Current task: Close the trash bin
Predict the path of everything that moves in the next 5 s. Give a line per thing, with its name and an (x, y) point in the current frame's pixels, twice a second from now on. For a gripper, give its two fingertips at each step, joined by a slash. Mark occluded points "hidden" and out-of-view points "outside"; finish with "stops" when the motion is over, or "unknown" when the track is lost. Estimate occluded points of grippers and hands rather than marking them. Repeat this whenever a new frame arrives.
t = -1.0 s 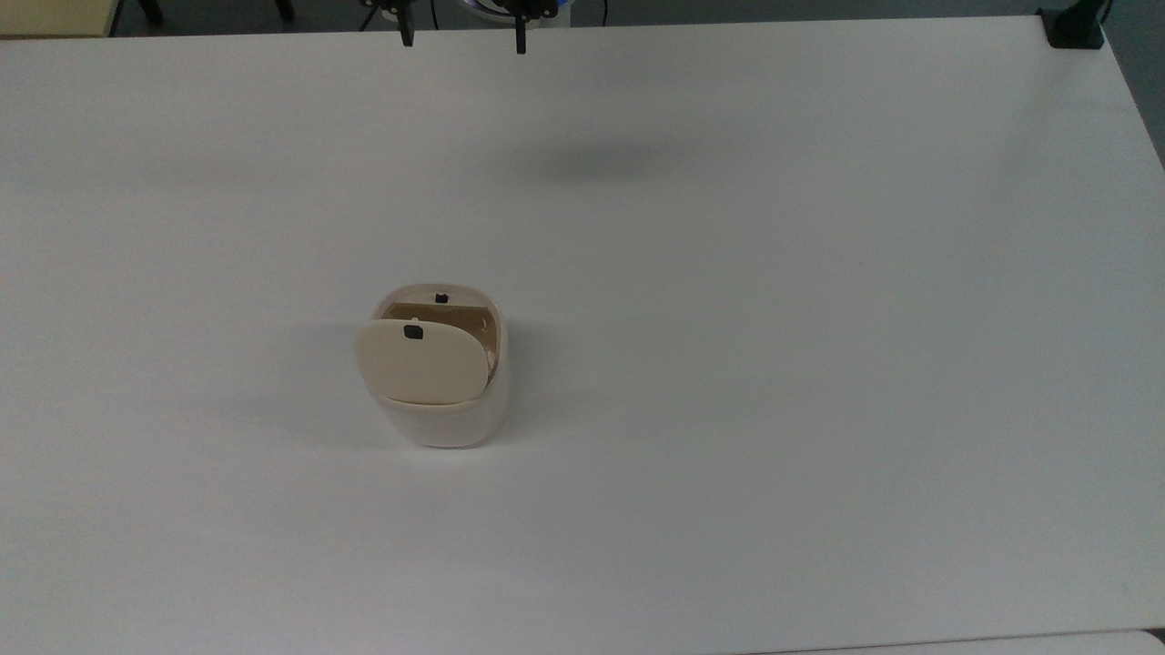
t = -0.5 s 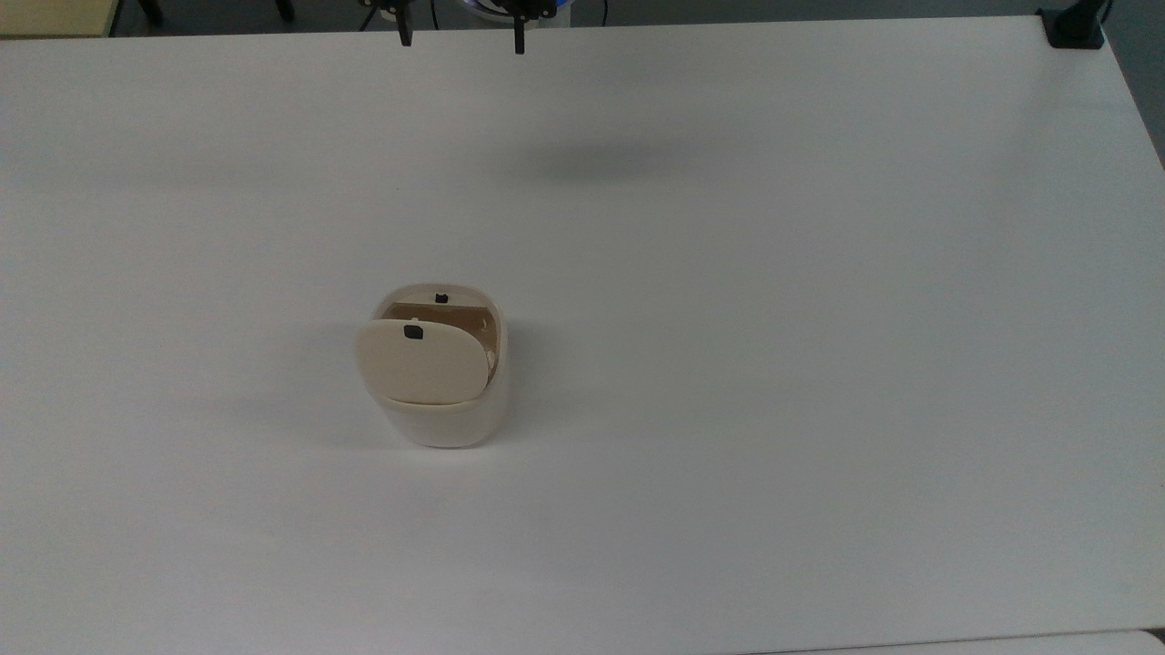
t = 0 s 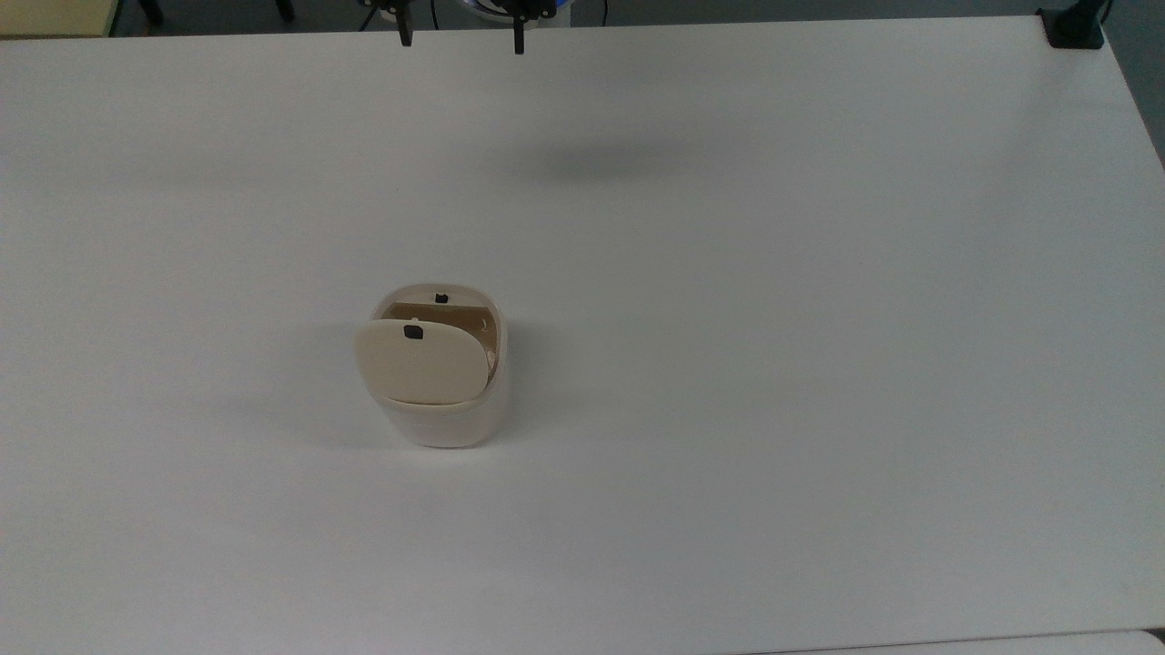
black robot gripper: (406, 44)/(519, 51) (436, 55)/(490, 59) (459, 62)/(468, 62) (451, 135)/(460, 135) (430, 237)/(439, 237) (394, 325)/(403, 325) (382, 352)/(391, 352) (394, 341)/(404, 341) (414, 318)/(423, 318) (426, 323)/(436, 323) (429, 311)/(438, 311)

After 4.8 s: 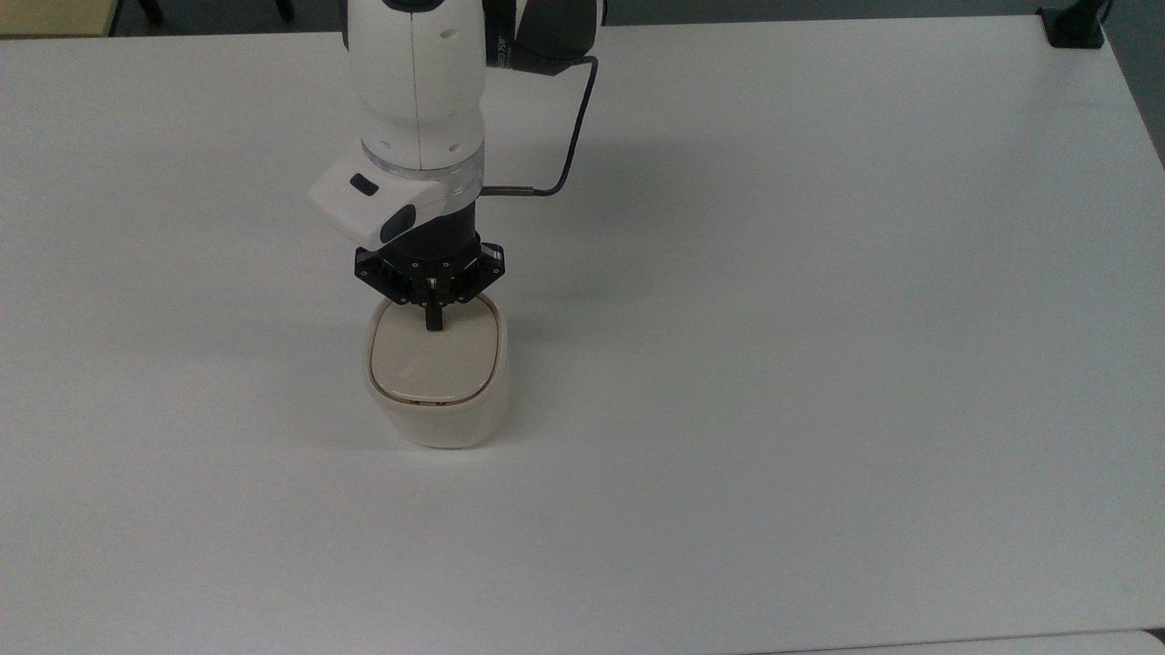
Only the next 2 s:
black robot gripper: (430, 327)/(439, 327) (430, 278)/(439, 278) (459, 195)/(468, 195) (488, 119)/(501, 119) (475, 71)/(522, 76)

